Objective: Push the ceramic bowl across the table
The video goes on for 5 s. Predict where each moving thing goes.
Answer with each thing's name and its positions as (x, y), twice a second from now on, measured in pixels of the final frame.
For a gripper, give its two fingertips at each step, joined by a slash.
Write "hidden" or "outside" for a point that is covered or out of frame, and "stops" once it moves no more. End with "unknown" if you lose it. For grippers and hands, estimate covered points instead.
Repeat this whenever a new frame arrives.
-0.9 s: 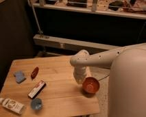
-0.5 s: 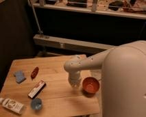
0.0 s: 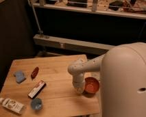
red ceramic bowl: (91, 85) (92, 85) (93, 85) (93, 85) (93, 85) (93, 85) (94, 84) (97, 94) (105, 99) (110, 104) (113, 107)
robot's right gripper: (79, 91)/(80, 91) (93, 97)/(94, 97) (104, 100)/(105, 100) (89, 96)/(90, 96) (77, 92)/(78, 92) (76, 89)/(77, 88) (82, 89)/(83, 89) (88, 88)/(89, 88) (87, 85)/(88, 85) (76, 86)/(78, 85) (76, 86)/(78, 85)

